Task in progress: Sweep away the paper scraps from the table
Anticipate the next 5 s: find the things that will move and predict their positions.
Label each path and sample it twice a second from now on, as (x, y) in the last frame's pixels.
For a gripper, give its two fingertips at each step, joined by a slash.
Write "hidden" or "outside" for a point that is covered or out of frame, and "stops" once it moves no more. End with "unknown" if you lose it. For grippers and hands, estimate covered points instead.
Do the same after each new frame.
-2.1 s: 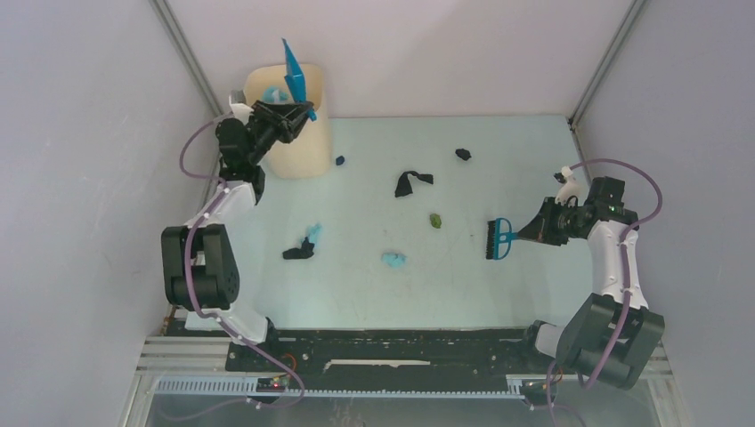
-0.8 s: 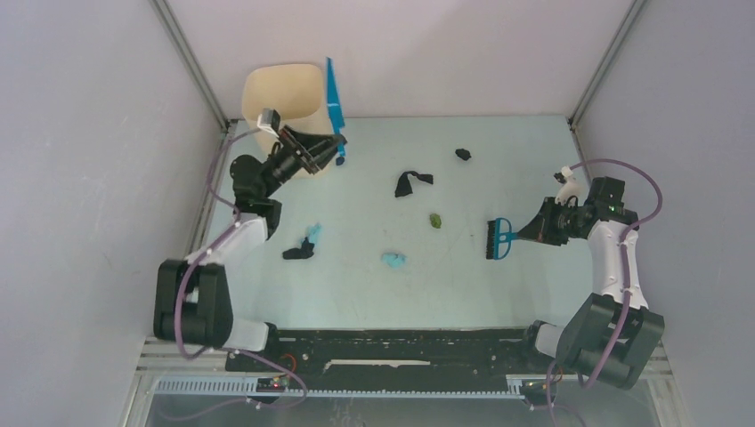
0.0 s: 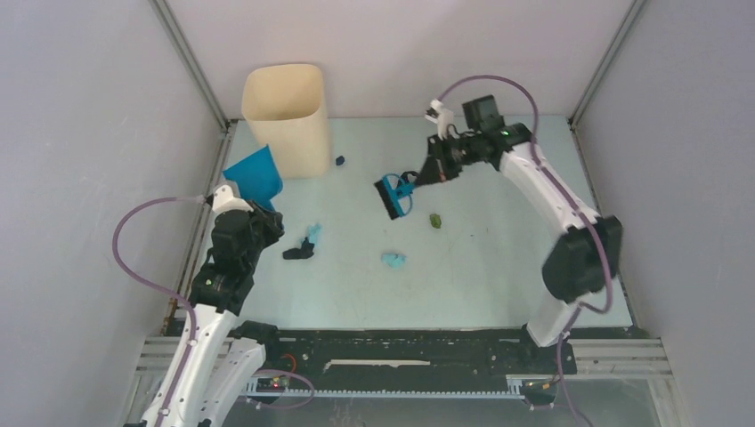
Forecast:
blue dustpan: (255, 178) (250, 183) (250, 183) (250, 182) (246, 179) (242, 178) (241, 179) (245, 182) (246, 182) (249, 179) (287, 191)
blue hand brush: (396, 195) (378, 135) (359, 136) (350, 159) (332, 186) (309, 214) (292, 235) (302, 231) (337, 236) (407, 233) (459, 219)
small dark blue paper scrap: (340, 159) (340, 159) hidden hidden hidden hidden (369, 229) (369, 229) (376, 227) (403, 221) (431, 213)
crumpled black paper scrap: (300, 250) (300, 250) (300, 250) (300, 250) (300, 250) (300, 250) (300, 250) (300, 250) (329, 258) (392, 262) (425, 258)
light blue paper scrap: (313, 234) (313, 234) (313, 234) (313, 234) (313, 234) (313, 234) (313, 234) (314, 234) (343, 236) (410, 234) (447, 226)
light blue paper scrap: (393, 258) (393, 258) (393, 258) (393, 258) (393, 258) (393, 258) (393, 258) (393, 258) (394, 259) (411, 261) (445, 265)
robot's left gripper: (275, 216)/(278, 214) (269, 221)/(273, 219) (269, 221)/(273, 218) (270, 221)/(273, 219) (268, 217)/(271, 215) (264, 216)/(267, 213) (263, 218)/(267, 216) (266, 221)/(270, 219) (265, 221)/(269, 219) (266, 217)/(269, 215) (295, 213)/(298, 212)
robot's right gripper: (418, 183)/(418, 183) (388, 133)/(388, 133) (366, 138)/(366, 138) (357, 165)/(357, 165) (375, 215)/(375, 215) (338, 165)/(338, 165) (304, 219)/(304, 219) (311, 213)/(311, 213) (347, 223)/(347, 223) (431, 226)/(431, 226) (478, 205)/(478, 205)

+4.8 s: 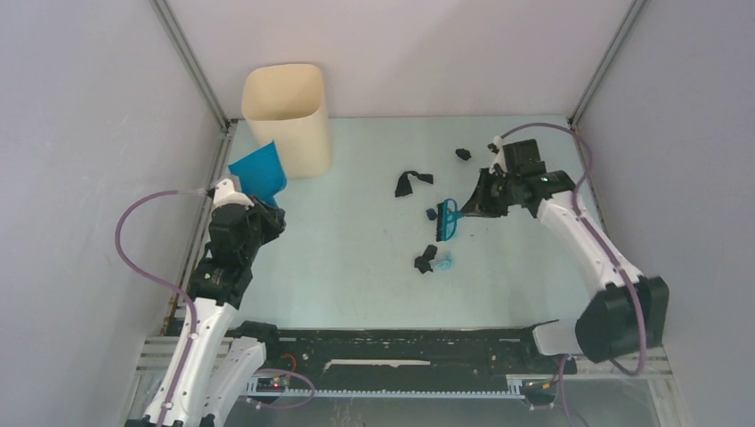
blue dustpan: (260, 175) (348, 226) (397, 293) (403, 298) (402, 294) (401, 294) (403, 304) (405, 303) (411, 294) (417, 284) (419, 285)
blue hand brush: (448, 219) (483, 219) (496, 222) (485, 231) (484, 233) (481, 234) (475, 215) (463, 202) (445, 226) (427, 249) (428, 257)
small dark blue paper scrap: (431, 213) (431, 213) (431, 213) (431, 213) (431, 213) (431, 213) (431, 213) (430, 220) (426, 240) (423, 261) hidden
crumpled black paper scrap: (425, 258) (425, 258) (425, 258) (425, 258) (425, 258) (425, 258) (425, 258) (424, 262) (422, 271) (420, 281) (419, 288)
green paper scrap: (447, 213) (447, 213) (447, 213) (447, 213) (447, 213) (447, 213) (447, 213) (443, 222) (432, 246) (421, 271) hidden
light blue paper scrap: (447, 226) (447, 226) (447, 226) (447, 226) (447, 226) (447, 226) (447, 226) (446, 232) (441, 249) (437, 265) (434, 271)
robot's left gripper: (278, 213)/(281, 211) (350, 238)/(354, 239) (366, 307)/(369, 310) (368, 304)/(378, 313) (363, 308)/(377, 320) (369, 317)/(373, 320) (372, 320)/(375, 324) (370, 315)/(374, 318) (376, 306)/(379, 309) (384, 297)/(387, 300) (387, 297)/(390, 300)
robot's right gripper: (464, 213)/(464, 213) (507, 206)/(507, 206) (510, 221)/(510, 221) (499, 232)/(499, 232) (502, 238)/(502, 238) (499, 236)/(499, 236) (486, 214)/(486, 214) (460, 192)/(460, 192) (430, 217)/(430, 217) (417, 243)/(417, 243) (424, 232)/(424, 232)

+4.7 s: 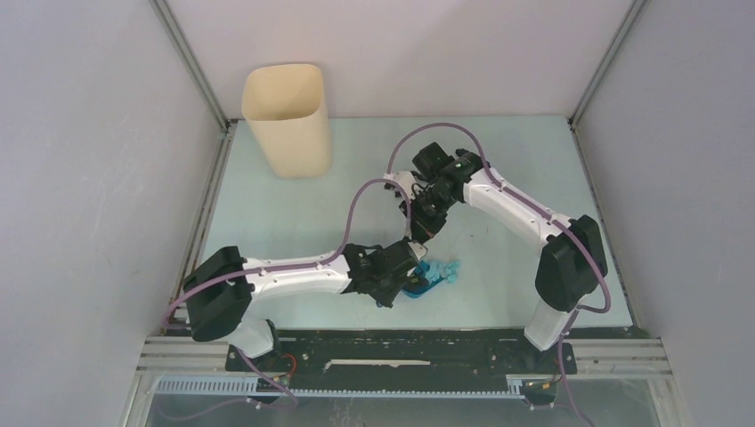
blue dustpan: (419, 281) (419, 289) (420, 297) (424, 301) (435, 294) (440, 285) (445, 275) (436, 257) (425, 213) (420, 161) (405, 122)
blue hand brush: (420, 258) (436, 257) (452, 255) (454, 261) (447, 270) (466, 258) (486, 246) (483, 239) (480, 232) stops
crumpled black paper scrap: (419, 284) (419, 292) (420, 300) (424, 304) (434, 299) (439, 294) (444, 288) (435, 270) (423, 224) (417, 172) (405, 131)
green paper scrap: (418, 280) hidden hidden hidden hidden hidden (444, 277) (432, 260) (419, 213) (413, 162) (397, 123)
light blue paper scrap: (434, 271) (435, 270) (435, 269) (436, 271) (439, 283) (441, 273) (442, 264) (433, 246) (421, 199) (413, 146) (396, 107)
light blue paper scrap: (452, 270) (452, 270) (452, 270) (449, 275) (445, 286) (448, 279) (451, 272) (441, 253) (427, 205) (420, 152) (405, 111)
robot's left gripper: (388, 295)/(391, 298) (381, 302)/(384, 305) (371, 318)/(374, 321) (391, 313)/(394, 316) (402, 309)/(405, 312) (404, 309)/(407, 312) (412, 302)/(415, 305) (406, 290)/(409, 293) (391, 242)/(395, 244) (392, 194)/(396, 195) (387, 163)/(391, 164)
robot's right gripper: (416, 244)/(416, 244) (443, 212)/(443, 212) (478, 234)/(478, 234) (459, 250)/(459, 250) (451, 256)/(451, 256) (461, 240)/(461, 240) (509, 223)/(509, 223) (501, 236)/(501, 236) (504, 231)/(504, 231) stops

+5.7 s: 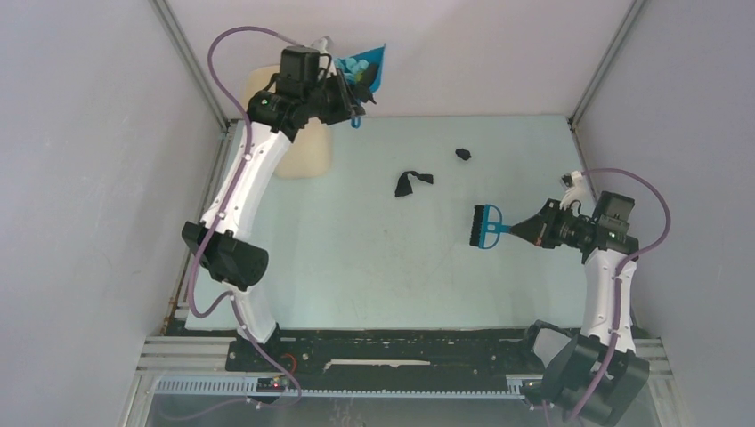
blue dustpan: (361, 74) (329, 65) (304, 61) (333, 75) (373, 150) (383, 230) (388, 263) (406, 277) (403, 272) stops
robot's left gripper: (359, 112)/(363, 111) (318, 109)/(318, 106) (318, 88)/(317, 85) (332, 96)/(332, 93) (381, 180)/(383, 179) (354, 258)/(358, 259) (367, 289)/(370, 291) (376, 296)/(389, 305) (370, 301)/(383, 309) (378, 303)/(389, 309) (380, 308)/(385, 311)

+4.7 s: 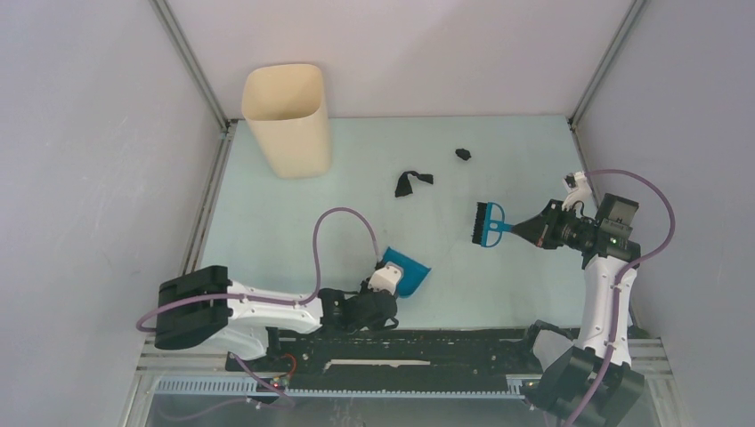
blue dustpan: (403, 274) (397, 277) (374, 244) (367, 246) (369, 256) (369, 257) (371, 257) (375, 263) (378, 266) (389, 273) (398, 287)
blue hand brush: (490, 224) (490, 224) (489, 213) hidden hidden hidden (447, 219) hidden hidden hidden (478, 185)
long bent black paper scrap: (412, 182) (412, 182) (412, 182) (412, 182) (412, 182) (412, 182) (412, 182) (412, 182) (413, 206) (427, 249) (435, 252)
small black paper scrap: (462, 153) (462, 153) (462, 153) (462, 153) (462, 153) hidden (428, 235) (428, 235) (428, 235) (435, 249) (438, 254)
robot's left gripper: (377, 307)/(387, 313) (376, 311)/(379, 313) (349, 277)/(352, 278) (337, 278)/(340, 279) (341, 284)/(344, 285) (341, 284)/(344, 286) (343, 285)/(346, 287) (346, 288)/(349, 290) (349, 291)/(352, 293) (357, 299)/(360, 301) (356, 308)/(359, 311)
robot's right gripper: (514, 228)/(514, 228) (514, 228)/(514, 228) (505, 224)/(505, 224) (497, 119)/(497, 119) (475, 129)/(475, 129) (453, 173)/(453, 173) (455, 192)/(455, 192) (414, 140)/(414, 140) (420, 188)/(420, 188) (467, 209)/(467, 209) (494, 178)/(494, 178)

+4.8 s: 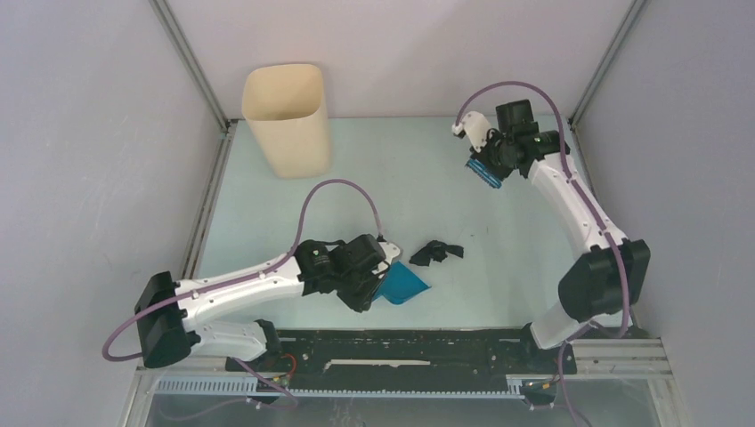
blue dustpan: (399, 284) (396, 291) (400, 293) (417, 282) (427, 268) (420, 256) (411, 224) (405, 178) (388, 128) (355, 79) (313, 49)
blue hand brush: (485, 171) (467, 209) (448, 247) (433, 269) (459, 239) (469, 237) (466, 244) stops
long bent black paper scrap: (435, 252) (435, 252) (431, 262) (422, 281) (425, 276) (417, 267) (408, 232) (402, 182) (384, 132) (350, 87) hidden
small black paper scrap: (438, 254) (438, 254) (433, 263) (426, 281) (429, 275) (422, 266) (413, 231) (408, 182) (390, 131) (357, 85) hidden
robot's left gripper: (364, 303)/(367, 306) (350, 314)/(353, 316) (367, 309)/(370, 311) (381, 300)/(383, 302) (393, 297)/(396, 299) (388, 292)/(391, 294) (373, 264)/(377, 265) (378, 220)/(381, 222) (368, 166)/(372, 167) (351, 123)/(355, 123) (335, 101)/(337, 99)
robot's right gripper: (492, 169)/(492, 169) (483, 195)/(483, 195) (447, 236)/(447, 236) (437, 255)/(437, 255) (469, 222)/(469, 222) (496, 233)/(496, 233) (492, 234)/(492, 234) stops

